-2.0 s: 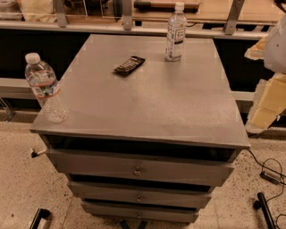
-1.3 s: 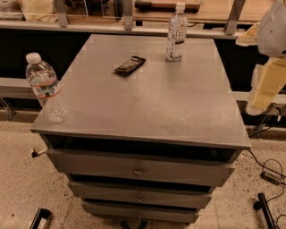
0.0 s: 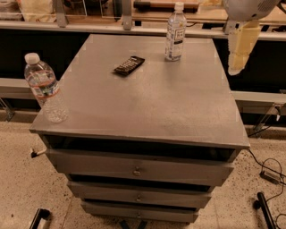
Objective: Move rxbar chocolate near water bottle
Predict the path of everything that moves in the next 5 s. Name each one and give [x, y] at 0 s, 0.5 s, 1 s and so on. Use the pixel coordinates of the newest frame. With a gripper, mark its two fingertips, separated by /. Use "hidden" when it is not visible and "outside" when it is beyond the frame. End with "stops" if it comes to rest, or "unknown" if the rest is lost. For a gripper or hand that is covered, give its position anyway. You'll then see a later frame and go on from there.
robot gripper: [202, 5]/[232, 73] [160, 17]/[207, 66] [133, 27]/[187, 64] [118, 35]/[172, 64] [113, 36]/[161, 64] [108, 38]/[150, 64] [109, 41]/[148, 66] [118, 48]/[143, 66] [127, 56]/[139, 66] stops

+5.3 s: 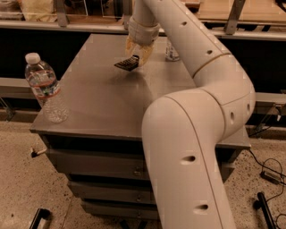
black rxbar chocolate bar: [128, 63] [132, 52] [137, 40] [139, 34] [132, 37] [110, 52] [99, 65] [92, 76] [86, 88] [83, 92] [81, 96]
robot gripper: [129, 54]/[140, 65] [132, 43]/[144, 57] [136, 30]/[149, 47] [137, 22]/[152, 41] [127, 25]/[144, 44] [105, 40]/[125, 54] [93, 53]/[115, 64] [85, 66]/[108, 74] [78, 78]/[101, 85] [75, 83]/[98, 89] [73, 87]/[94, 93]

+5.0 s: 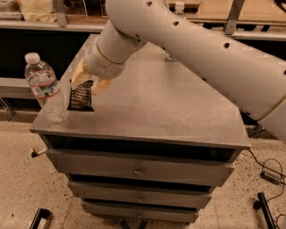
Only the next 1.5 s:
black rxbar chocolate bar: [81, 96] [88, 97] [93, 100] [94, 105]
robot gripper: [73, 87]/[94, 93] [80, 89]/[101, 94] [85, 91]/[106, 95] [65, 79]/[119, 96]

